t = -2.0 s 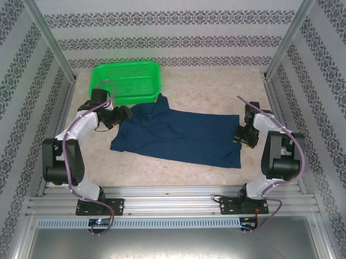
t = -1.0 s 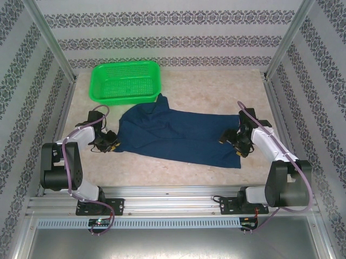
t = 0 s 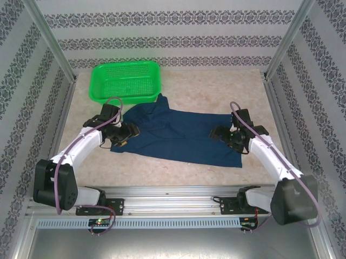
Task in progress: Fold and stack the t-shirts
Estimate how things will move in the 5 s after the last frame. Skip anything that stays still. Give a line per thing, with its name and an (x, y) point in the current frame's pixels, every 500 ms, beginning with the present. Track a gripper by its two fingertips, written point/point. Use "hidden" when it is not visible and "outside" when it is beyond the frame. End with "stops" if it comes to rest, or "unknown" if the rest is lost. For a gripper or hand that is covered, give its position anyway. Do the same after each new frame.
robot's left gripper: (127, 141)/(137, 134) (133, 146)/(139, 140) (138, 143)/(140, 141) (144, 129)/(145, 128) (149, 123)/(151, 121) (142, 113)/(153, 108) (136, 137)/(137, 136) (133, 121)/(135, 119) (134, 111)/(141, 106) (146, 124)/(154, 119) (152, 117)/(155, 116)
robot's right gripper: (214, 136)/(230, 145) (209, 135)/(226, 142) (209, 132)/(225, 139) (209, 132)/(225, 139) (208, 132)/(224, 139) (208, 133)/(224, 139) (207, 132)/(223, 139) (208, 132)/(224, 138) (208, 132)/(224, 138) (208, 132)/(224, 139) (208, 135)/(225, 141)

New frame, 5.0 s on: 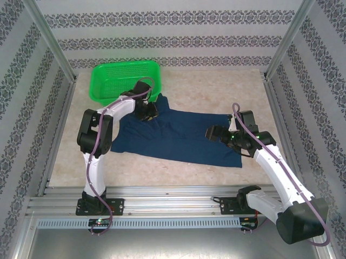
navy blue t-shirt: (175, 135) (177, 133) (177, 133) (175, 136) (171, 141) (169, 144) stops
green plastic basket: (125, 83) (126, 81) (126, 81) (126, 81) (126, 81) (126, 81) (126, 81) (126, 81) (125, 80) (98, 89) (81, 97)
robot's left gripper: (153, 117)/(155, 116) (158, 115)/(162, 113) (131, 115)/(142, 108) (126, 135)/(131, 131) (118, 147)/(124, 142) (114, 124)/(124, 115) (123, 98)/(136, 103) (122, 95)/(133, 103) (119, 93)/(129, 100) (116, 99)/(119, 101) (97, 94)/(103, 94)
robot's right gripper: (208, 135)/(225, 141) (209, 136)/(226, 142) (209, 140)/(226, 148) (207, 139)/(223, 148) (210, 146)/(227, 154) (211, 137)/(229, 144) (206, 130)/(224, 135) (206, 133)/(224, 138) (207, 134)/(225, 139) (207, 133)/(224, 138) (205, 130)/(222, 136)

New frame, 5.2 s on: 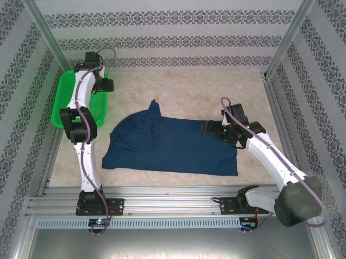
robot's left gripper: (96, 91)/(109, 90) (129, 93)/(141, 92) (135, 111)/(142, 110) (138, 118)/(140, 118) (136, 115)/(137, 115) (132, 107)/(139, 103) (133, 110)/(142, 109) (136, 113)/(145, 114) (136, 110)/(143, 112) (138, 113)/(138, 113) (130, 105)/(130, 105)
robot's right gripper: (205, 130)/(222, 136) (219, 130)/(235, 139) (222, 123)/(236, 130) (225, 118)/(236, 123) (230, 122)/(232, 124) (231, 121)/(231, 121) (231, 121)/(231, 121) (231, 121)/(231, 121) (231, 121)/(231, 121) (231, 121)/(231, 121) (234, 122)/(235, 122)

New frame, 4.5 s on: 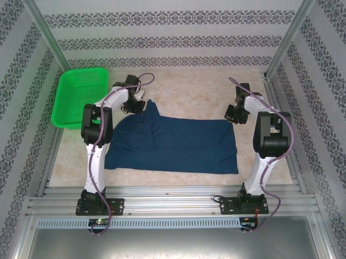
robot's left gripper: (138, 113)/(138, 113) (130, 105)/(130, 105) (130, 116)/(130, 116) (132, 133)/(141, 130) (125, 104)/(136, 101) (124, 116)/(132, 112) (125, 120)/(130, 117) (126, 117)/(131, 114) (129, 115)/(129, 115) (130, 94)/(130, 94) (130, 88)/(130, 88)

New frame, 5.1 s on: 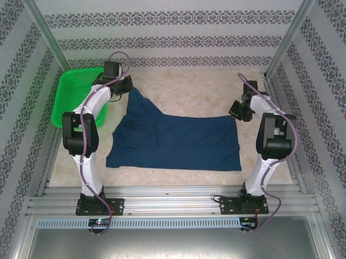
navy blue t-shirt: (172, 138) (172, 138) (171, 142) (171, 145) (171, 148) (171, 150) (171, 149) (171, 146) (171, 144) (171, 149) (171, 149)
robot's left gripper: (131, 86)/(131, 86) (132, 80)/(132, 80) (130, 100)/(130, 100) (125, 122)/(125, 122) (115, 131)/(115, 131) (114, 139)/(114, 139) (114, 118)/(114, 118) (115, 109)/(115, 109) (117, 101)/(117, 101) (119, 126)/(119, 126) (120, 128)/(120, 128)
robot's right gripper: (235, 116)/(235, 117) (235, 117)/(235, 117) (236, 126)/(237, 127) (238, 144)/(239, 144) (240, 146)/(240, 146) (240, 149)/(240, 150) (238, 138)/(238, 139) (238, 134)/(239, 134) (238, 130)/(238, 131) (231, 150)/(237, 155) (235, 140)/(240, 147)

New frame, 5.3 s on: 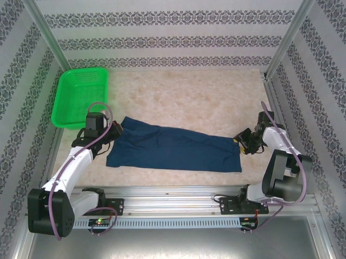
navy blue t-shirt: (171, 149) (172, 147) (172, 146) (172, 145) (173, 142) (172, 145) (171, 150) stops
robot's left gripper: (120, 128)/(120, 128) (120, 128)/(120, 128) (120, 128)/(121, 128) (121, 104)/(122, 104) (121, 96)/(121, 96) (118, 112)/(118, 112) (116, 131)/(116, 131) (114, 142)/(114, 142) (111, 152)/(115, 149) (114, 134)/(125, 126) (124, 123)/(135, 117)
robot's right gripper: (235, 141)/(240, 148) (234, 144)/(237, 149) (235, 149)/(235, 149) (240, 126)/(240, 126) (241, 118)/(241, 119) (240, 133)/(240, 133) (241, 148)/(241, 148) (240, 151)/(242, 154) (244, 141)/(249, 147) (236, 136)/(244, 144) (234, 135)/(240, 140)

